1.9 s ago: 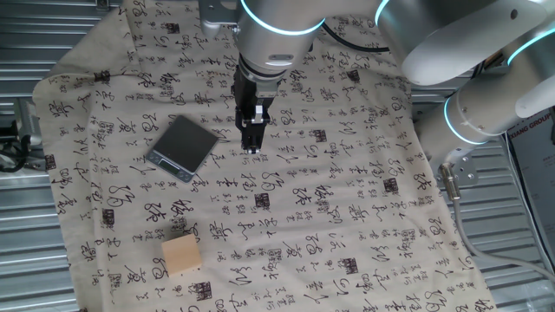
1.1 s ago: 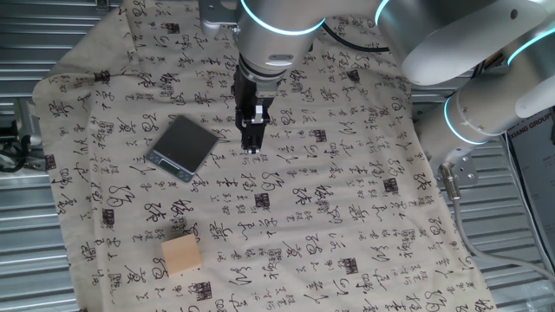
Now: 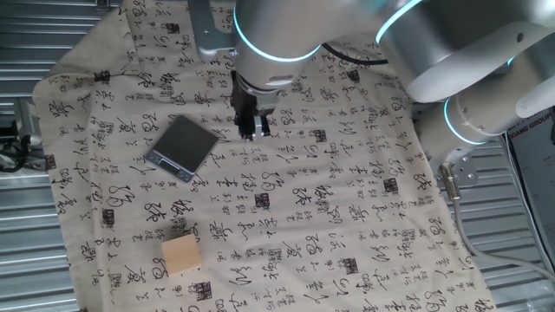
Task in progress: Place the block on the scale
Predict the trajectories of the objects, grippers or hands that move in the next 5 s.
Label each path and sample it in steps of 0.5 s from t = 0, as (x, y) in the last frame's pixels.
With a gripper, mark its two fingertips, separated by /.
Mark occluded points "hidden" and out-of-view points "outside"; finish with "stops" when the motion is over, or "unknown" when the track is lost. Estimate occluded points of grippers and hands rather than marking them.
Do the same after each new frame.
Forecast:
gripper: (244, 133)/(240, 114) (242, 124)/(242, 123) (243, 124)/(243, 124) (243, 124)/(243, 124) (240, 129)/(240, 129) (229, 141)/(229, 141) (225, 159)/(225, 159) (218, 171)/(218, 171) (205, 187)/(205, 187) (199, 199)/(199, 199) (200, 199)/(200, 199)

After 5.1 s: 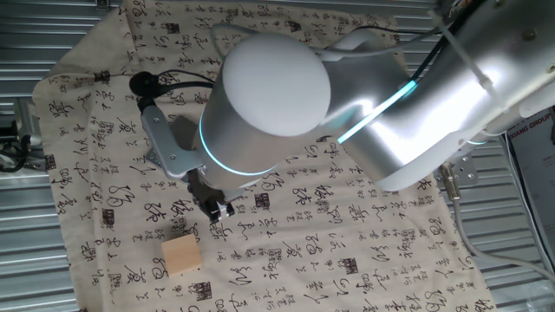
gripper: (199, 199)/(199, 199) (200, 198)/(200, 198) (200, 198)/(200, 198) (200, 198)/(200, 198) (200, 198)/(200, 198) (200, 198)/(200, 198) (201, 198)/(201, 198) (201, 199)/(201, 199) (189, 204)/(189, 204) (179, 210)/(179, 210) (173, 213)/(173, 213)

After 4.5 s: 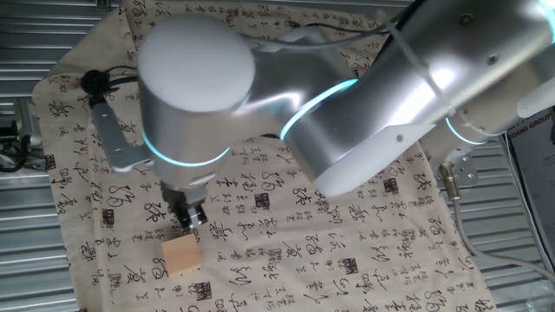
gripper: (178, 210)/(178, 210) (172, 214)/(172, 214) (161, 223)/(161, 223) (162, 222)/(162, 222) (161, 222)/(161, 222) (161, 223)/(161, 223) (162, 221)/(162, 221) (161, 223)/(161, 223) (162, 223)/(162, 223) (164, 224)/(164, 224) (172, 235)/(172, 235)

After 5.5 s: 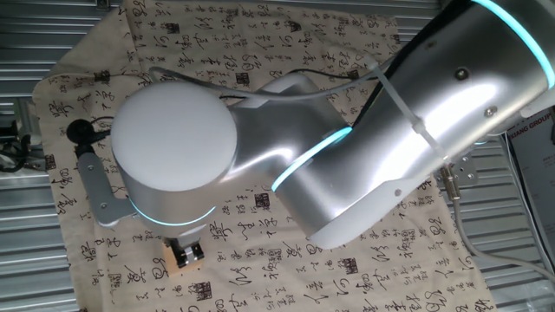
gripper: (178, 238)/(178, 238) (178, 241)/(177, 238) (182, 247)/(175, 231) (186, 262)/(175, 226) (185, 273)/(170, 221) (184, 274)/(171, 222) (187, 278)/(174, 227) (187, 279)/(174, 228) (185, 275)/(175, 234) (187, 279)/(174, 230) (186, 279)/(173, 229)

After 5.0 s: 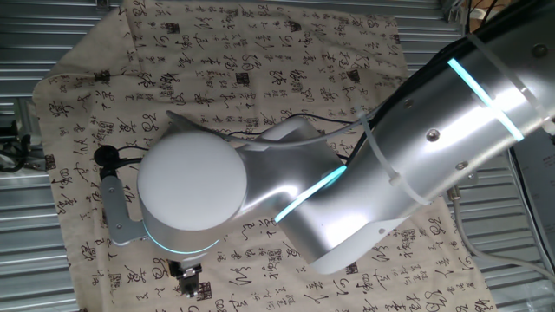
wooden block: (181, 254) (181, 254) (182, 254) (182, 255) (183, 255) (182, 254) (183, 253) (185, 252) (188, 245) (193, 236) (193, 227)
gripper: (186, 279)/(173, 229) (186, 279)/(173, 230) (186, 279)/(173, 230) (185, 275)/(175, 235) (184, 272)/(176, 238) (182, 270)/(176, 242) (184, 268)/(178, 240) (185, 266)/(178, 237) (188, 260)/(181, 231) (192, 249)/(183, 222) (194, 239)/(184, 212)

